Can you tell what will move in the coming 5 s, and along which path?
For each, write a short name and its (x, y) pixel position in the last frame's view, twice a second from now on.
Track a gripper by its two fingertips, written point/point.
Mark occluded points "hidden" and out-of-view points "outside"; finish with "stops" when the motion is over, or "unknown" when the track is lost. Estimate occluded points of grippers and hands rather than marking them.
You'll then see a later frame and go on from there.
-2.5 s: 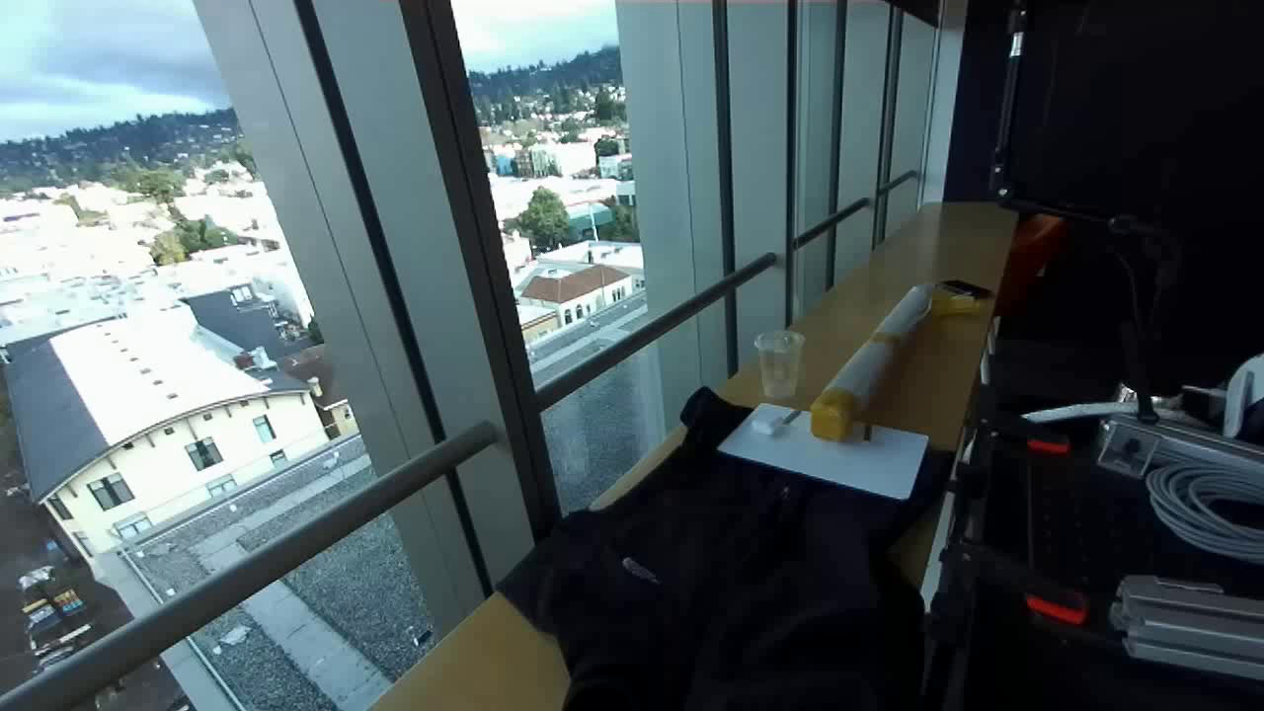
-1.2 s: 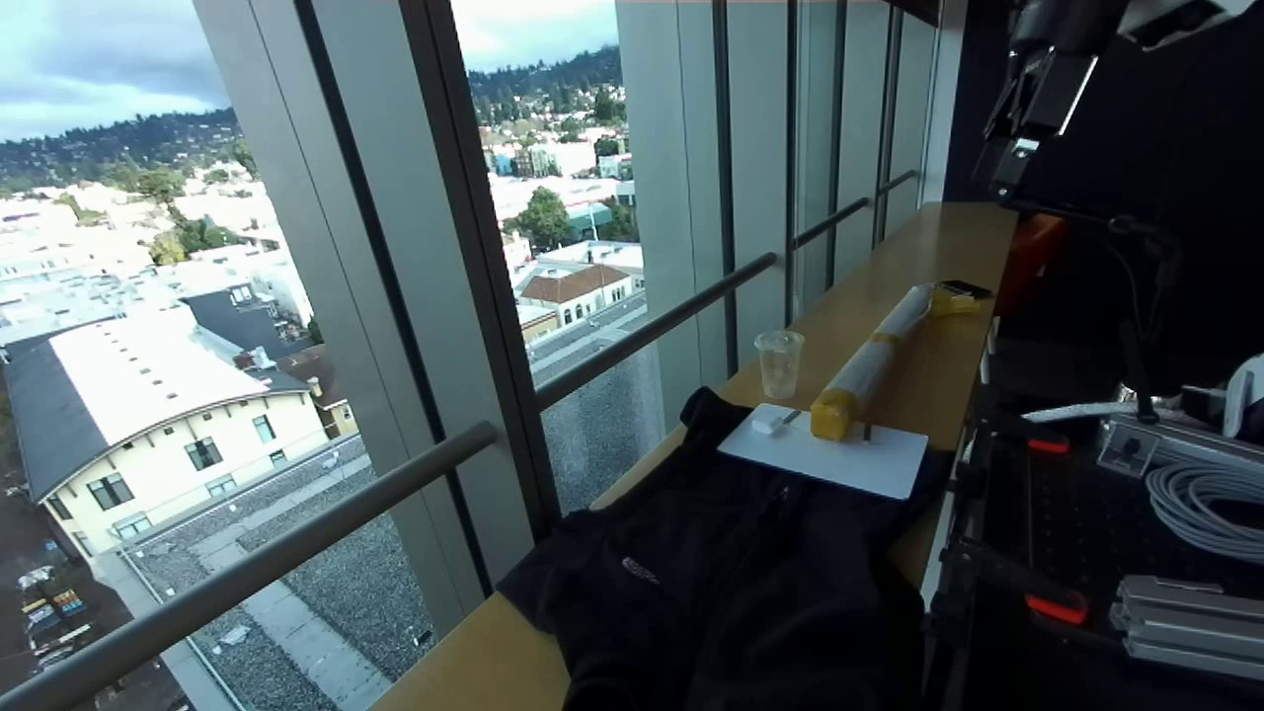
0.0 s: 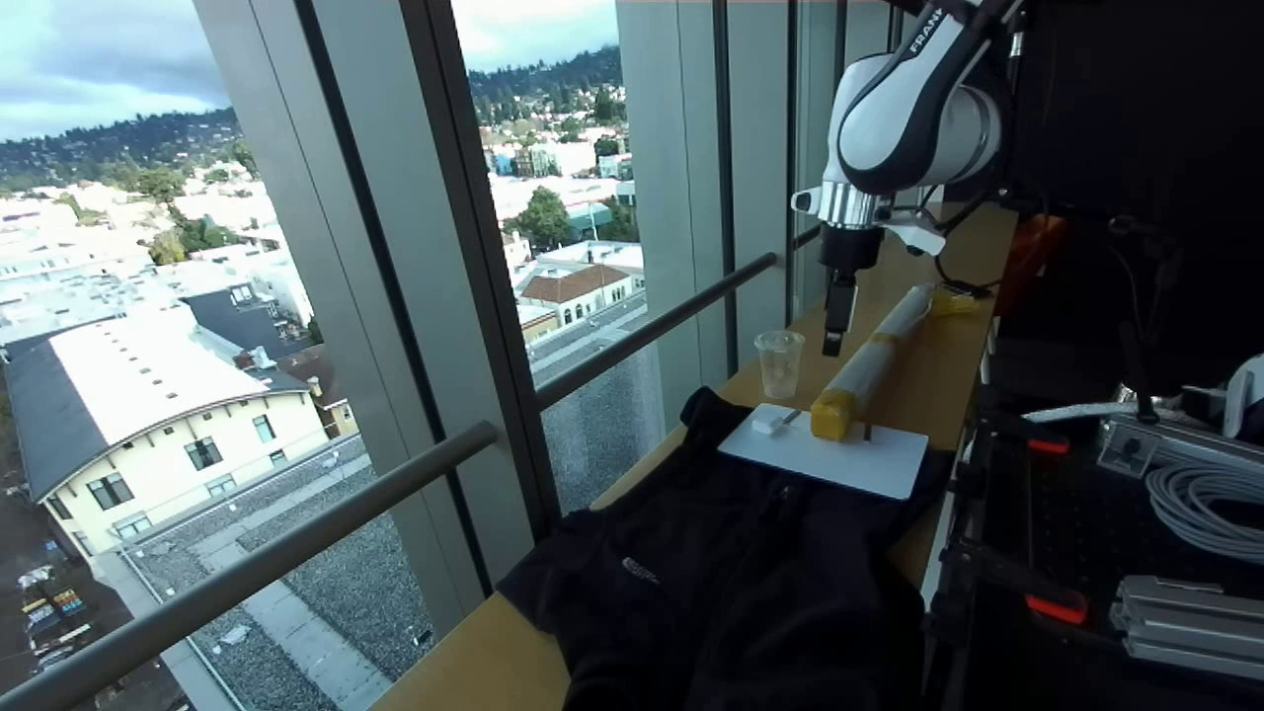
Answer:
gripper: (833, 331)/(832, 354) (812, 342)/(810, 366) (829, 363)/(831, 392) (814, 395)/(815, 430) (777, 425)/(778, 462) (760, 457)/(764, 497) (756, 457)/(759, 497) (767, 463)/(772, 503) (771, 455)/(778, 497) (781, 447)/(789, 488) (767, 450)/(776, 492)

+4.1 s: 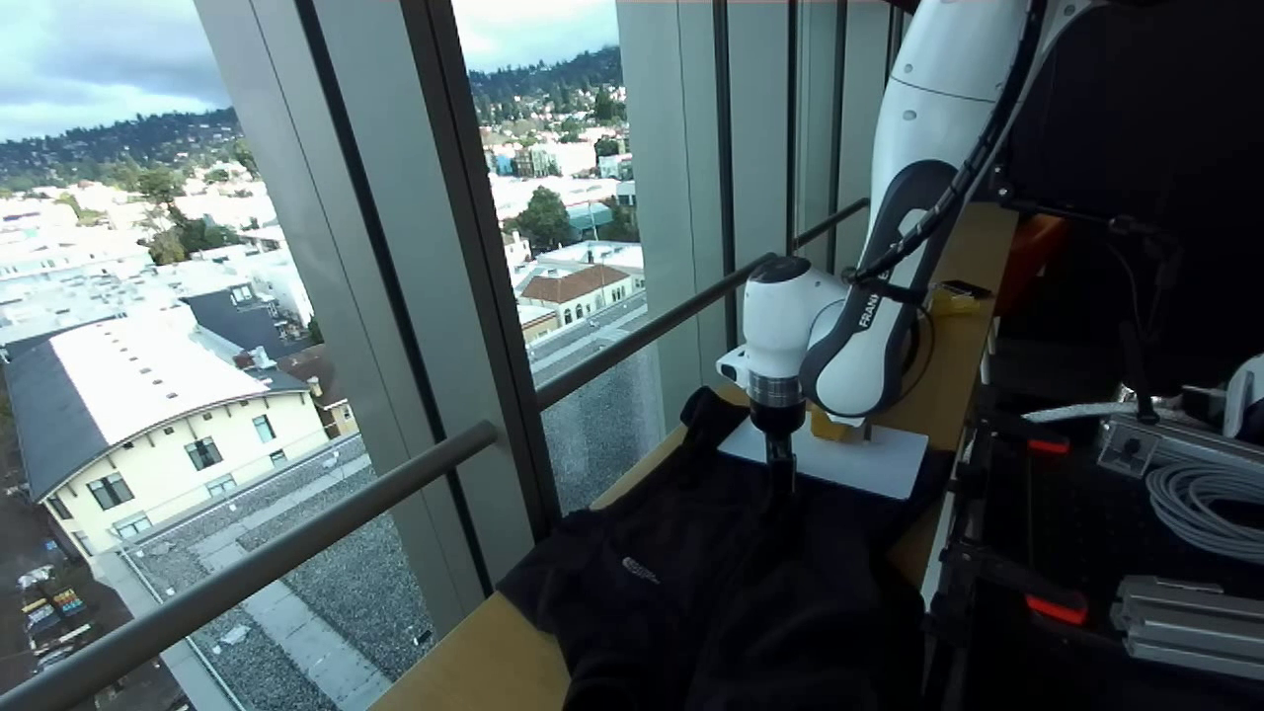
gripper: (772, 454)/(779, 496) (782, 447)/(790, 488) (762, 450)/(772, 493) (753, 460)/(764, 504) (754, 460)/(765, 505) (762, 464)/(773, 508) (771, 452)/(781, 495) (776, 442)/(786, 485) (774, 438)/(783, 480) (750, 452)/(760, 496) (744, 471)/(753, 517)

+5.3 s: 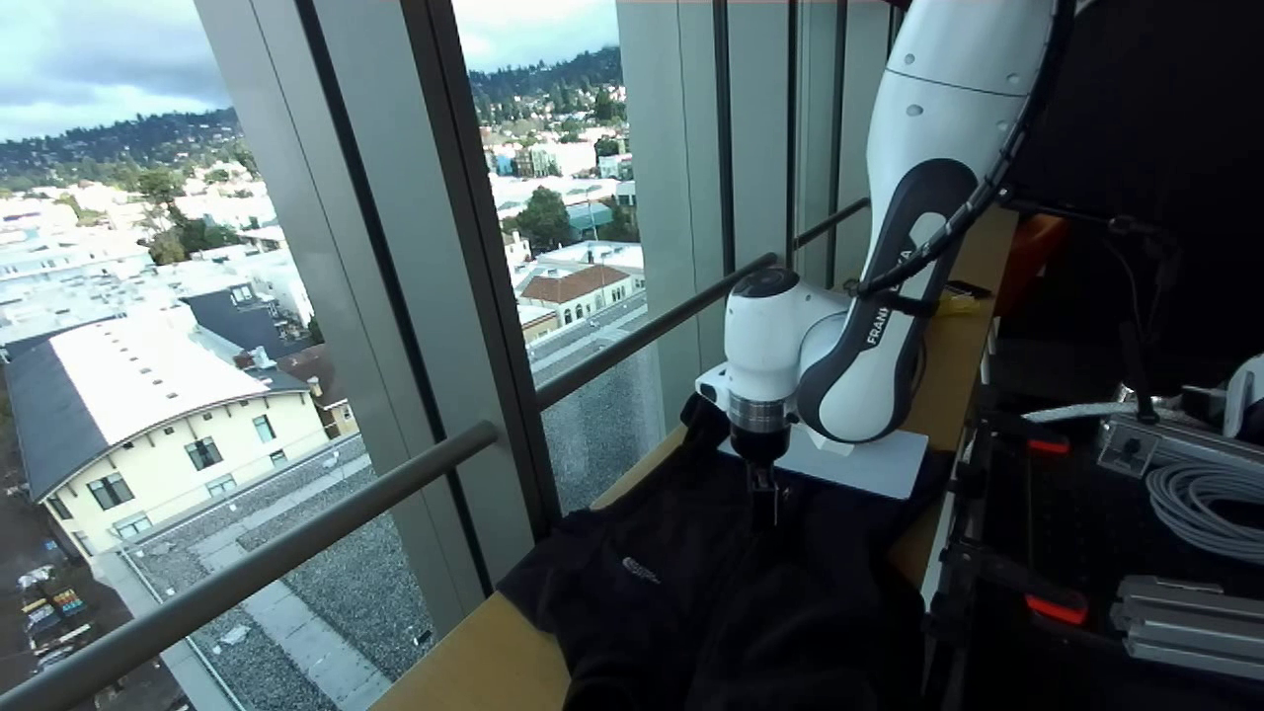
gripper: (754, 481)/(760, 527) (775, 458)/(775, 501) (783, 463)/(781, 500) (774, 474)/(773, 510) (776, 468)/(774, 504) (777, 476)/(775, 503) (777, 491)/(777, 497) (779, 497)/(779, 498) (768, 492)/(768, 492) (763, 489)/(762, 491) (773, 486)/(771, 508)

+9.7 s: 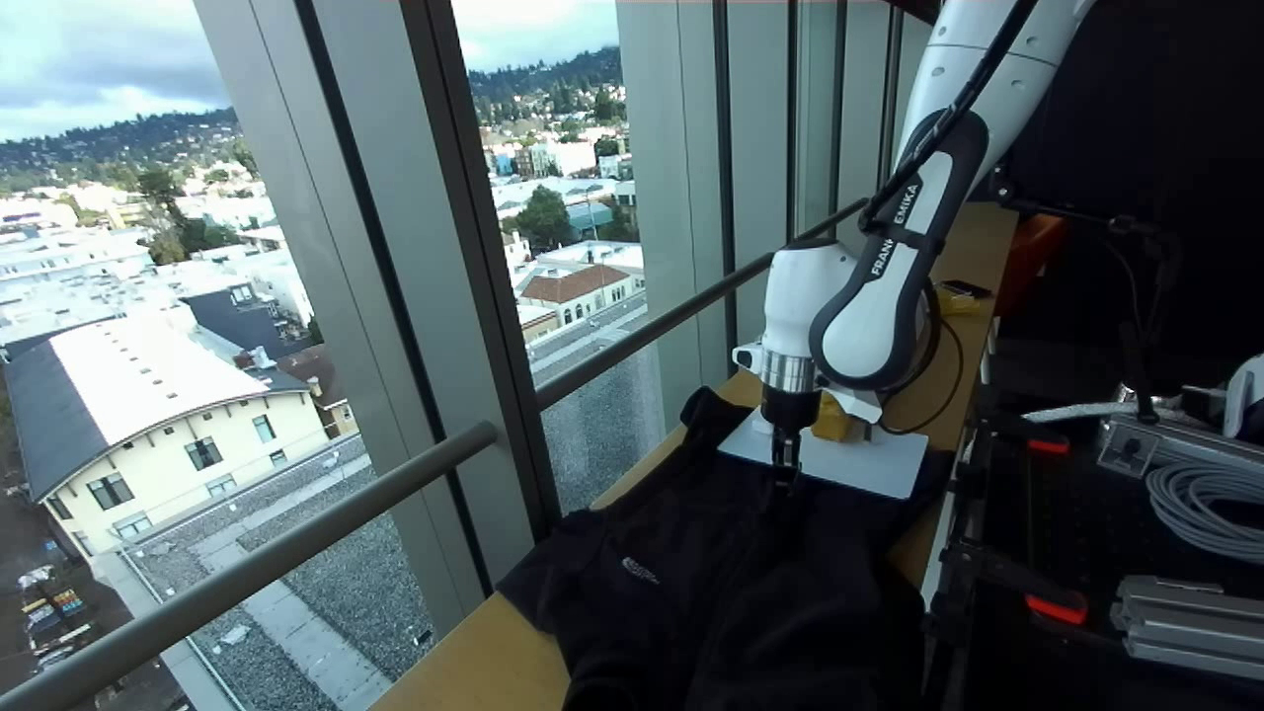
gripper: (780, 493)/(780, 496) (780, 493)/(780, 497) (769, 502)/(770, 505) (753, 513)/(754, 516) (733, 528)/(734, 532) (714, 556)/(715, 560) (697, 587)/(698, 592) (686, 610)/(688, 614) (678, 629)/(680, 634) (676, 630)/(678, 635) (652, 625)/(654, 630)

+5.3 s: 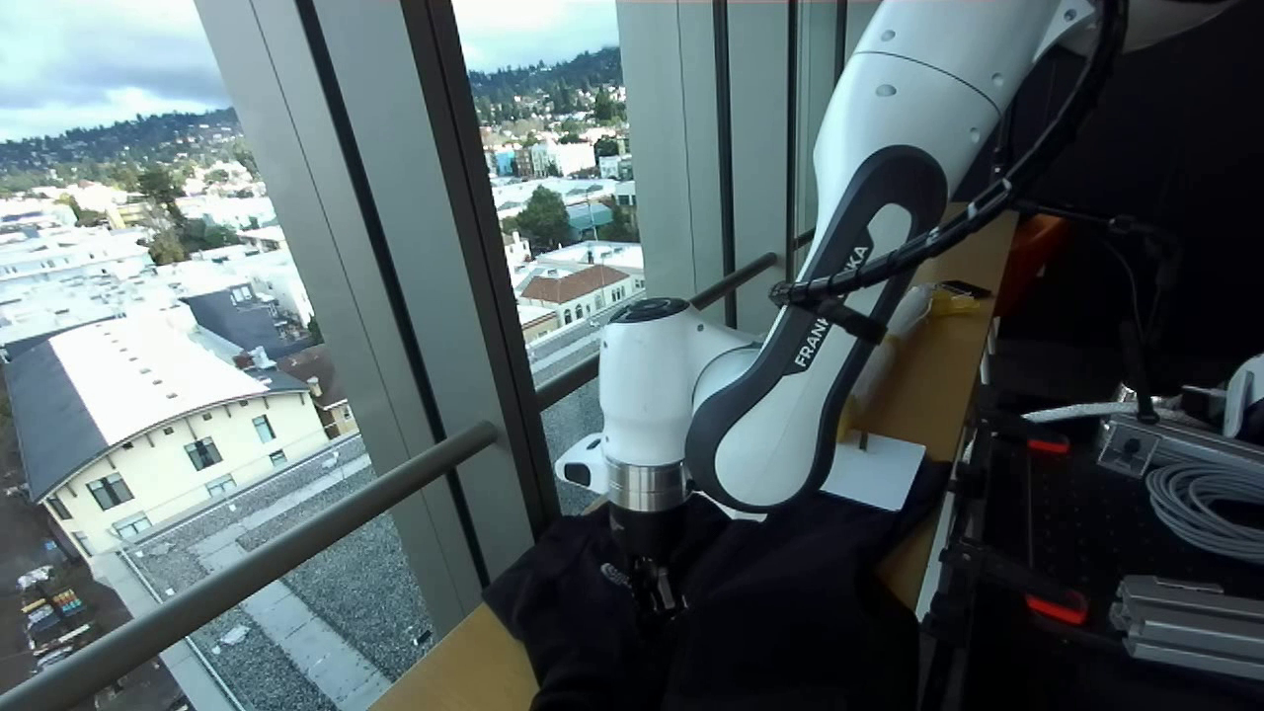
gripper: (646, 627)/(648, 631) (646, 648)/(648, 653) (634, 685)/(637, 691) outside outside outside outside outside (622, 645)/outside (683, 550)/(725, 595) (737, 513)/(781, 546)

